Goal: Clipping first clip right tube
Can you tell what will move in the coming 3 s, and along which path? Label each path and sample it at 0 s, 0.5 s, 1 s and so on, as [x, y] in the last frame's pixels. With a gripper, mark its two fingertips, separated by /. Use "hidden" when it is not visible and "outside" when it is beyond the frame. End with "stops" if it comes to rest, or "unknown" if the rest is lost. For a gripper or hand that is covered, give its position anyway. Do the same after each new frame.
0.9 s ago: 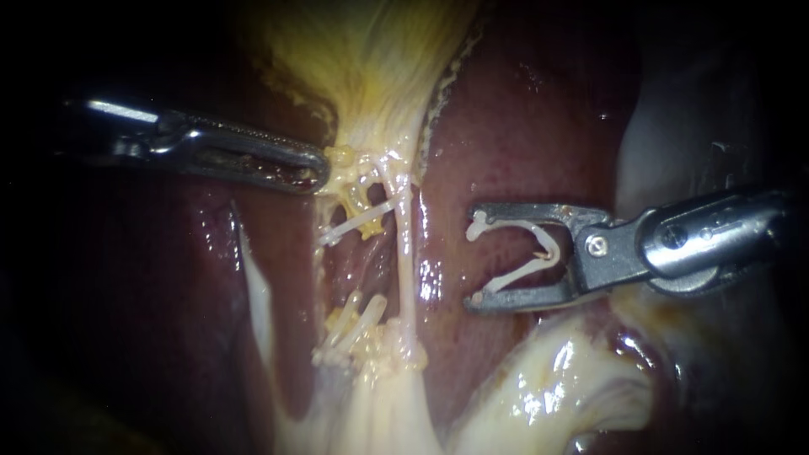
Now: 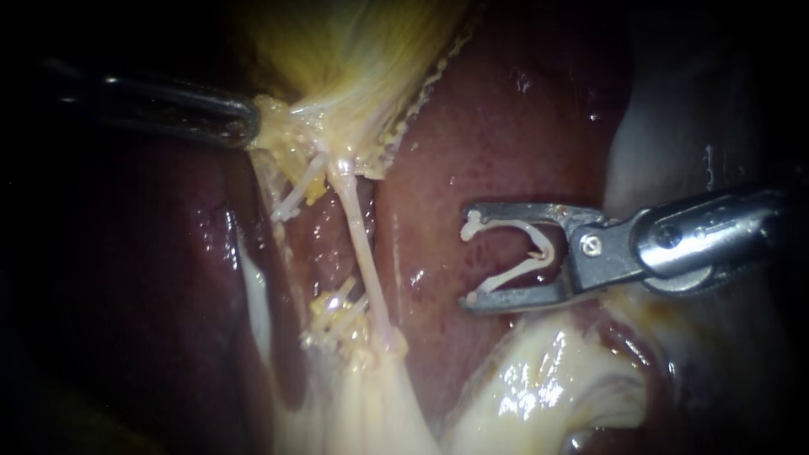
white surgical clip: [509, 255] [460, 275] [413, 293] [392, 307] [388, 324] [383, 339] [376, 339]
left gripper: [260, 120]/[257, 131] [265, 124]/[261, 136] [269, 127]/[265, 140] stops
right gripper: [463, 211]/[459, 305] [419, 239]/[413, 324] [376, 264]/[369, 340] [352, 282]/[346, 355] [347, 301]/[341, 373] [341, 323]/[337, 386] [329, 342]/[325, 379]

